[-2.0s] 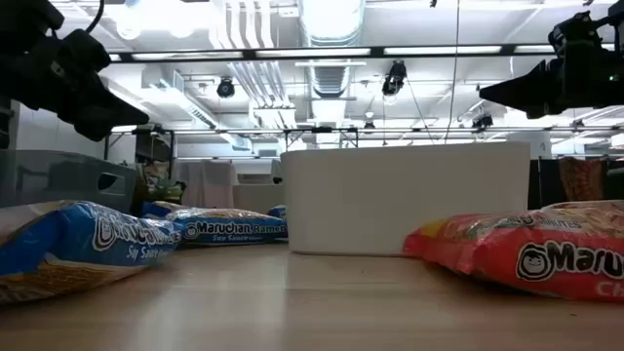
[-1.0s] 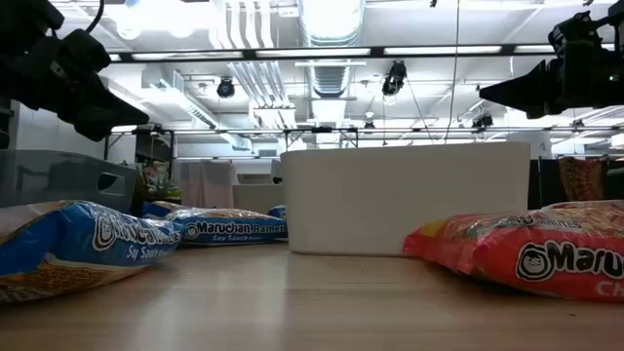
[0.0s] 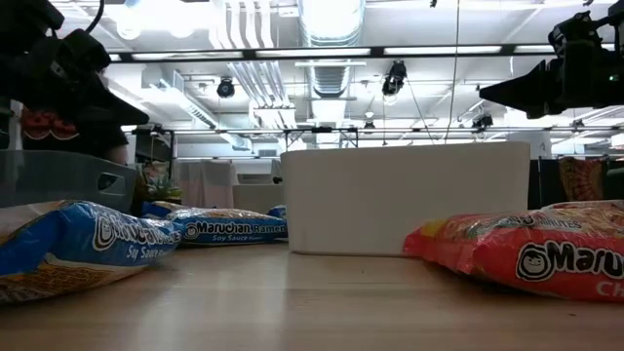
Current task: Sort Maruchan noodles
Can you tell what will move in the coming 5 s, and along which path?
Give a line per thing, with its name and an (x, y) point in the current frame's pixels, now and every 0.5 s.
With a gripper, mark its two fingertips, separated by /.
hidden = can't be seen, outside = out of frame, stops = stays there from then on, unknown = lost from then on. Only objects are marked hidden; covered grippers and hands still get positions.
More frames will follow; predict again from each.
blue soy sauce ramen packet: (181, 214) (181, 214) (181, 214) (181, 214) (181, 214) (181, 214) (181, 214) (181, 214) (182, 214) (184, 212) (191, 202)
robot's left gripper: (147, 123)/(147, 123) (147, 123)/(147, 123) (148, 124)/(148, 124) (160, 32)/(160, 32) outside (231, 102)/(231, 102) (216, 211)/(216, 211) (227, 199)/(239, 203) (209, 210)/(230, 218) (208, 222)/(228, 229) (219, 225)/(219, 225)
robot's right gripper: (478, 116)/(478, 116) (478, 116)/(478, 116) (487, 35)/(487, 35) (483, 33)/(483, 33) (478, 17)/(478, 17) stops

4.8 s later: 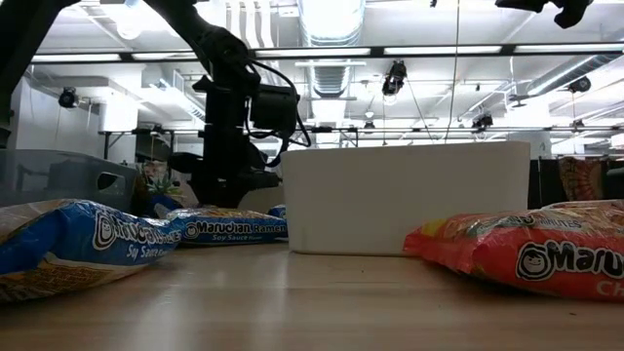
blue soy sauce ramen packet: (185, 210) (200, 190) (297, 95) hidden hidden hidden hidden hidden hidden hidden hidden
robot's left gripper: (214, 226)/(223, 229) (230, 183)/(230, 183) (296, 83)/(296, 83) (316, 137)/(316, 137) (320, 165)/(320, 165) (313, 172)/(317, 168) (319, 142)/(324, 137) (318, 56)/(321, 49) (299, 6)/outside (299, 9)/(302, 1) (299, 13)/(302, 4)
robot's right gripper: (477, 17)/(477, 17) (477, 17)/(477, 17) (477, 17)/(477, 17) (477, 17)/(477, 17) (477, 17)/(477, 17) (477, 17)/(477, 17) (477, 17)/(477, 17) (469, 12)/(469, 12) (424, 61)/(424, 61) (432, 143)/(432, 143) (434, 201)/(434, 201)

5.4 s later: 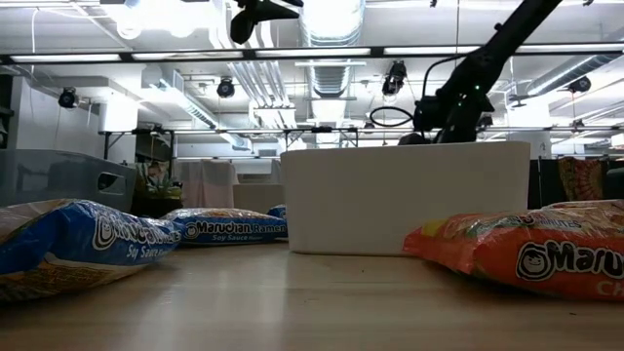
orange chicken ramen packet: hidden hidden hidden hidden hidden (397, 90) (413, 18) (469, 60) (495, 114) (492, 151) (492, 151)
robot's left gripper: (299, 13)/(302, 5) (298, 14)/(301, 6) (298, 13)/(302, 5) (298, 14)/(301, 5) (298, 13)/(301, 5) (298, 15)/(301, 7) (293, 20)/(296, 12) (293, 1)/outside outside outside (275, 24)/(278, 15)
robot's right gripper: (425, 199)/(431, 202) (414, 201)/(437, 218) (406, 208)/(422, 225) (411, 215)/(412, 215) (397, 150)/(397, 150) (403, 55)/(403, 55) outside (461, 32)/(461, 32) (476, 117)/(476, 117) (468, 150)/(481, 155) (433, 101)/(452, 115)

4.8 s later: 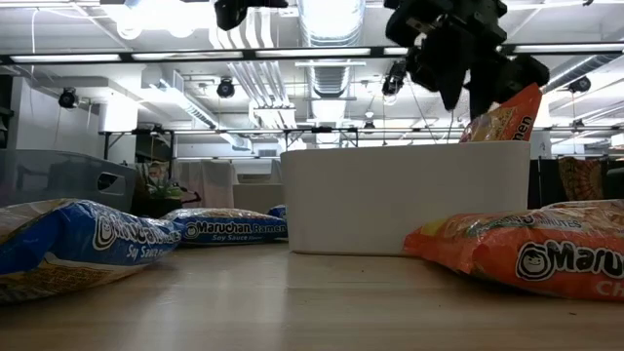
dark red ramen packet: hidden hidden hidden hidden hidden hidden (358, 108) (342, 27) (340, 22) (341, 23) (342, 17)
robot's left gripper: (286, 4)/outside (268, 61)/(271, 53) (275, 87)/(279, 81) (278, 78)/(282, 71) (291, 64)/(295, 56) (305, 44)/(309, 36) outside outside outside (308, 5)/outside (321, 11)/outside
robot's right gripper: (453, 118)/(474, 129) (397, 95)/(411, 107) (400, 136)/(415, 143) (397, 200)/(412, 211) (382, 224)/(396, 238) (385, 212)/(385, 213) (363, 97)/(363, 97) (350, 13)/(350, 13) (349, 16)/(350, 16) (350, 15)/(350, 16) (348, 2)/(348, 2)

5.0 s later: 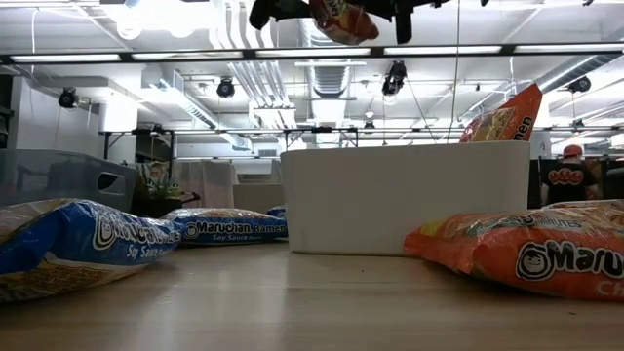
dark red ramen packet: (342, 17) (342, 16) (300, 20) (155, 51) (32, 92) (13, 135) (16, 119) (47, 119) (80, 161) (64, 134) (54, 132)
gray plastic bin: (60, 191) (60, 191) (60, 191) (60, 191) (60, 191) (61, 191) (66, 193) (66, 193) (75, 194) (66, 191) (63, 189)
robot's left gripper: (321, 11)/outside outside outside (175, 0)/outside (29, 78)/(29, 78) outside (15, 100)/(15, 100) (75, 102)/(75, 102) (108, 142)/(108, 142) (96, 123)/(96, 122) (72, 111)/(73, 110)
robot's right gripper: (348, 2)/(348, 2) (346, 1)/(346, 2) outside/(352, 15) (353, 23)/(361, 43) (349, 37)/(358, 56) (349, 42)/(358, 61) stops

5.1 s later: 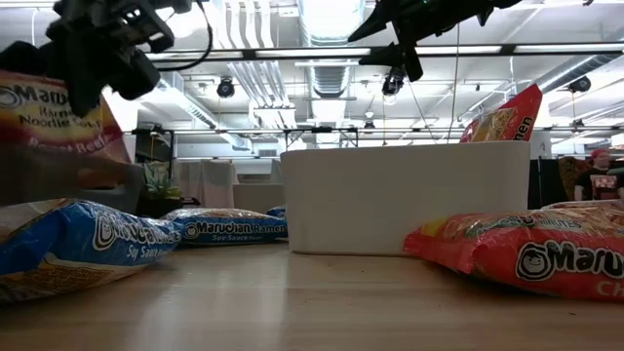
dark red ramen packet: (53, 133) (60, 145) (67, 158) (70, 163) stops
blue soy sauce ramen packet: (304, 219) (304, 219) (304, 219) (304, 219) (304, 219) (304, 219) (303, 218) (320, 175) (324, 122) hidden hidden
robot's left gripper: (75, 119)/(75, 119) (108, 165)/(110, 164) (106, 156)/(129, 149) (143, 100)/(164, 78) (233, 66)/(243, 43) (240, 72)/(250, 54) (256, 68)/(265, 50) (261, 73)/(270, 55) (265, 61)/(273, 44) (261, 54)/(268, 37) (251, 68)/(257, 53)
robot's right gripper: (349, 43)/(359, 62) (349, 43)/(359, 62) (349, 43)/(358, 62) (345, 53)/(354, 76) (332, 159)/(351, 177) (318, 213)/(338, 227) (316, 215)/(318, 216) (313, 149)/(313, 149) (318, 92)/(318, 92) (313, 79)/(313, 79) (292, 98)/(292, 98)

